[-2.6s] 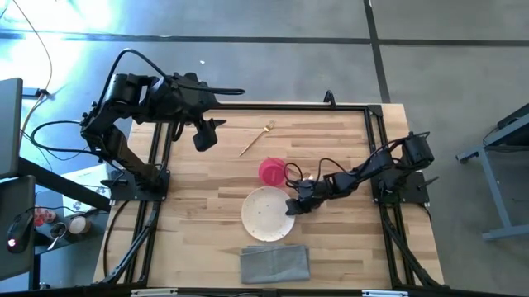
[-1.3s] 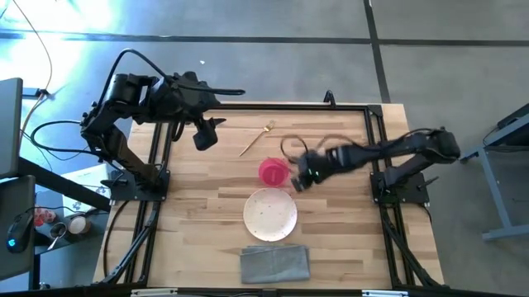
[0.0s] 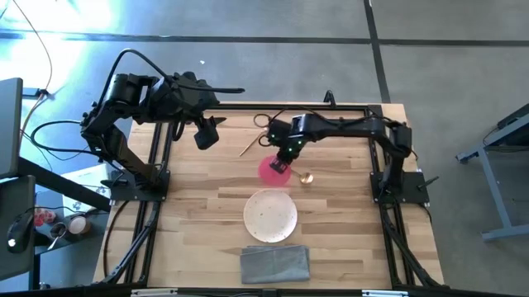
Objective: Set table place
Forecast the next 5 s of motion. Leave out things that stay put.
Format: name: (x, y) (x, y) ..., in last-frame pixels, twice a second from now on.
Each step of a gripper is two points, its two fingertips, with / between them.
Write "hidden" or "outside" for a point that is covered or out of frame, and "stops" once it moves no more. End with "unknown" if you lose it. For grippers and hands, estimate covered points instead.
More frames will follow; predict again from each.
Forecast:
pink bowl: (274, 171) (274, 192) (273, 214) stops
gold fork: (257, 139) (257, 139) (257, 139) (257, 139) (257, 139) (257, 139) (257, 139) (257, 139) (255, 140) (244, 154) (227, 193)
robot's left gripper: (220, 104)/(225, 119) (219, 103)/(225, 118) (219, 103)/(225, 118) (219, 103)/(225, 118) (219, 103)/(225, 118) (221, 101)/(229, 114) (242, 124)/(250, 131) (252, 135)/(260, 142) (255, 140)/(259, 143) (244, 148)/(244, 148) (224, 202)/(224, 202)
robot's right gripper: (282, 162)/(282, 162) (282, 197)/(282, 197) (282, 204)/(282, 204) (279, 207)/(279, 207) (277, 206)/(280, 203) (285, 189)/(290, 184) (319, 165)/(324, 160) (332, 156)/(337, 150) (332, 157)/(336, 151) (332, 146)/(336, 139) (324, 132)/(327, 125)

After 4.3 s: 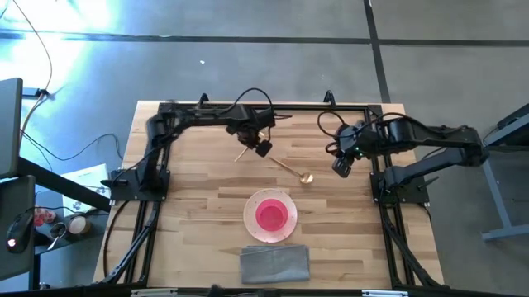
gold fork: (252, 143) (233, 174) (223, 210) (231, 203) stops
gold spoon: (292, 170) (292, 170) (292, 170) (292, 170) (292, 170) (292, 170) (292, 170) (292, 170) (290, 170) (286, 171) (282, 174)
robot's left gripper: (251, 145)/(251, 145) (234, 179)/(234, 179) (225, 213)/(225, 213) (236, 206)/(236, 206) (233, 207)/(233, 207) (229, 208)/(235, 208) (228, 168)/(239, 173) (242, 146)/(250, 154) (246, 144)/(253, 153) stops
robot's right gripper: (333, 153)/(336, 147) (326, 136)/(329, 128) (324, 127)/(328, 120) (324, 129)/(328, 122) (324, 130)/(328, 123) (325, 130)/(328, 123) (327, 161)/(331, 156) (315, 178)/(319, 177) (308, 177)/(312, 177) (301, 180)/(304, 180) (298, 173)/(298, 173)

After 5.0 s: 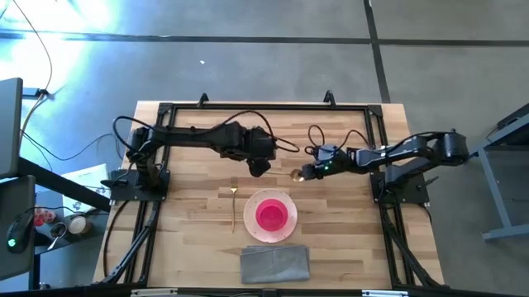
gold spoon: (280, 174) (295, 172) (290, 163) (284, 161) (282, 157) (290, 146) (300, 133) (311, 120) stops
robot's left gripper: (248, 143)/(255, 153) (263, 148)/(264, 157) (277, 152)/(276, 162) (289, 161)/(287, 169) (291, 156)/(292, 157) (295, 153)/(295, 153) (314, 136)/(314, 136) (320, 117)/(320, 117) stops
robot's right gripper: (298, 174)/(298, 174) (318, 153)/(318, 153) (315, 140)/(315, 140) (304, 142)/(304, 142) (302, 146)/(302, 146) (309, 135)/(310, 133) (332, 127)/(338, 121) (305, 148)/(309, 144) (299, 141)/(302, 136) (313, 142)/(317, 138) (298, 141)/(301, 136)

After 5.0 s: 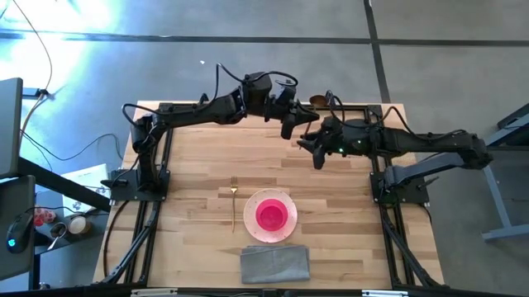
gold spoon: (312, 120) (323, 121) (333, 121) (328, 136) (302, 174) (281, 204) (283, 207) (283, 211) stops
robot's left gripper: (319, 117)/(319, 117) (319, 117)/(319, 117) (306, 133)/(306, 138) (253, 124)/(259, 135) (216, 116)/(224, 126) stops
robot's right gripper: (298, 142)/(300, 137) (297, 141)/(298, 140) (320, 141)/(320, 141) (337, 154)/(337, 154) (327, 197)/(327, 197) (315, 219)/(315, 219) (312, 217)/(312, 217) (308, 221)/(308, 221) stops

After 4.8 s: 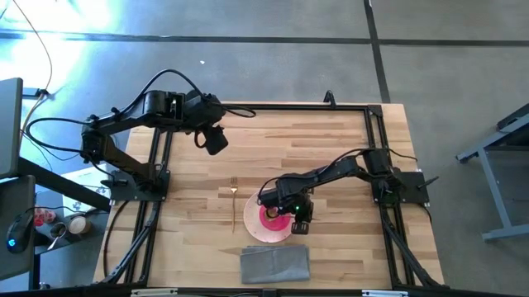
robot's left gripper: (217, 118)/(223, 129) (218, 117)/(224, 128) (223, 138)/(227, 148) (213, 148)/(213, 149) (213, 154)/(213, 154) (213, 155)/(213, 155) (213, 155)/(213, 155) (213, 155)/(213, 156) (214, 157)/(214, 157) (215, 161)/(215, 161) (215, 162)/(215, 162)
robot's right gripper: (311, 221)/(311, 221) (308, 220)/(309, 216) (310, 166)/(312, 162) (338, 133)/(338, 133) (344, 139)/(344, 139) (337, 146)/(337, 146) (336, 144)/(336, 144) (328, 150)/(328, 150) (288, 174)/(288, 174) (273, 194)/(273, 194) (273, 196)/(273, 196)

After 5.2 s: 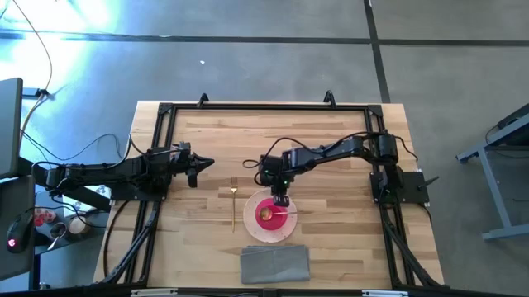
robot's right gripper: (272, 194)/(272, 194) (270, 190)/(270, 190) (274, 194)/(274, 194) (270, 191)/(270, 191) (274, 202)/(274, 202) (273, 198)/(273, 198) (272, 190)/(272, 190) (274, 184)/(274, 184) (285, 166)/(285, 166) (318, 159)/(318, 159) (327, 158)/(327, 158)

